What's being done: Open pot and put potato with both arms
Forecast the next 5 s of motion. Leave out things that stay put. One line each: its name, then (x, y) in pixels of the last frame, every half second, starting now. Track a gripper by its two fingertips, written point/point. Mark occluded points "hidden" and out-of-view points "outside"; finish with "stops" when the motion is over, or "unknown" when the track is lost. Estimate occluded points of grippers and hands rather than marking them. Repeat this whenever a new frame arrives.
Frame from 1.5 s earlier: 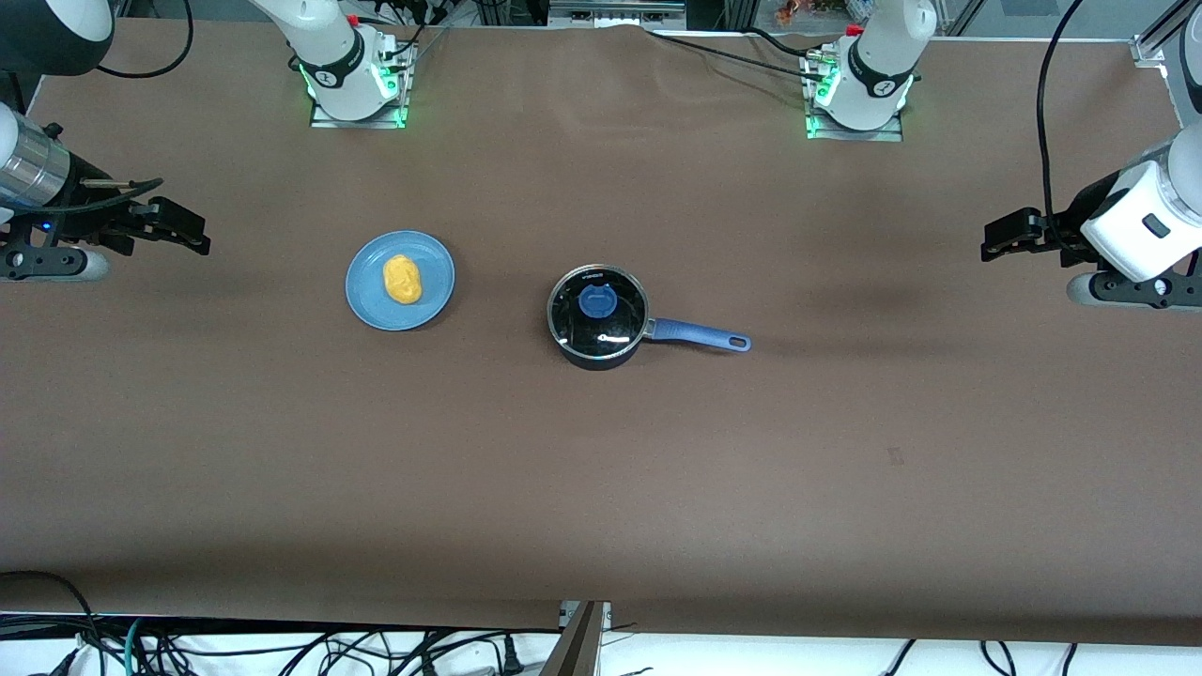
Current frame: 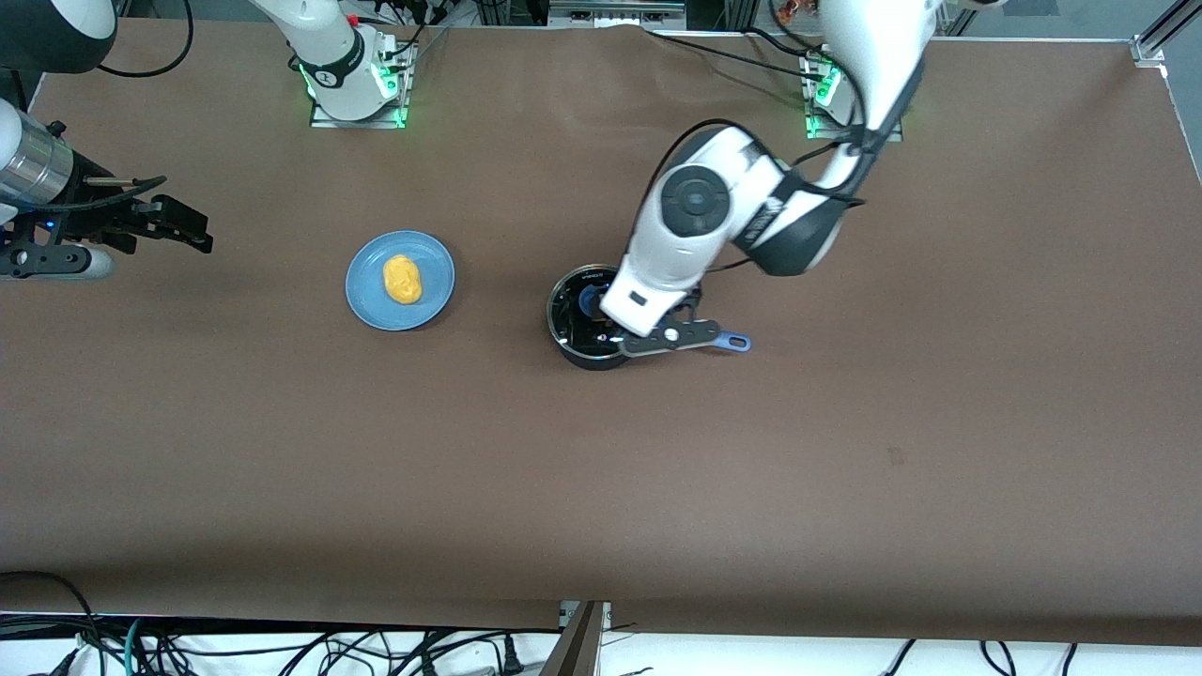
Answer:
glass lid with blue knob: (597, 312) (597, 312) (597, 311) (603, 314) (633, 335) (662, 357) (775, 398) (880, 398) (910, 392) stops
yellow potato: (402, 280) (402, 280) (402, 280) (402, 280) (402, 280) (402, 280) (402, 280) (402, 280) (402, 280) (414, 282) (455, 290)
robot's left gripper: (608, 319)/(664, 311) (571, 314)/(624, 307) (569, 305)/(621, 300) (575, 300)/(612, 297) (580, 303)/(611, 300) (612, 322)/(643, 317) (763, 392)/(795, 391) (891, 395)/(922, 399) (897, 379)/(940, 383) (912, 373)/(968, 375) (961, 326)/(1026, 322)
robot's right gripper: (138, 247)/(207, 247) (139, 247)/(208, 247) (139, 246)/(209, 246) (140, 246)/(209, 245) (145, 245)/(214, 243) (191, 239)/(259, 233) (292, 259)/(350, 248) (347, 277)/(396, 266) (367, 284)/(413, 273) (384, 286)/(417, 278) (375, 281)/(408, 273)

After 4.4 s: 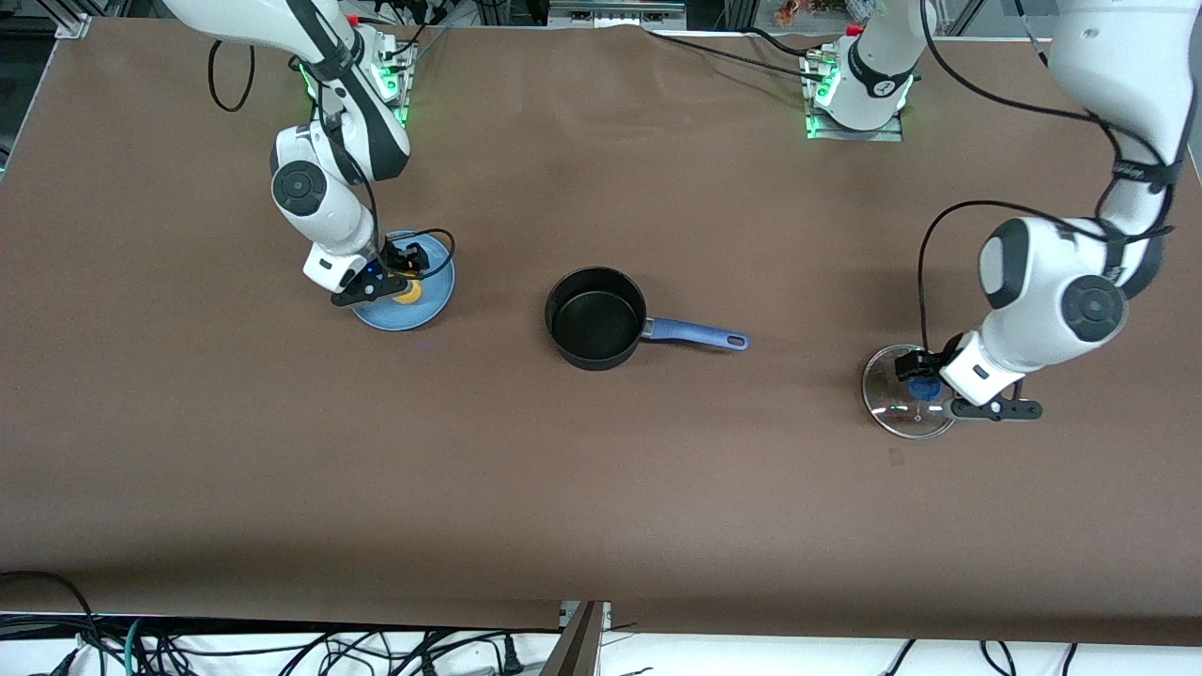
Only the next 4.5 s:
yellow potato: (402, 280) (443, 288) (485, 296) (524, 304) (555, 315) (585, 325) (595, 329) stops
robot's left gripper: (901, 376)/(953, 378) (948, 346)/(1011, 342) (1004, 277)/(1076, 271) stops
robot's right gripper: (378, 286)/(419, 275) (382, 285)/(414, 276) (402, 274)/(439, 269) (531, 304)/(567, 309) (579, 311)/(612, 316) (579, 318)/(611, 323) (568, 311)/(618, 320) (446, 307)/(510, 318) (249, 301)/(321, 305) (142, 246)/(211, 254)

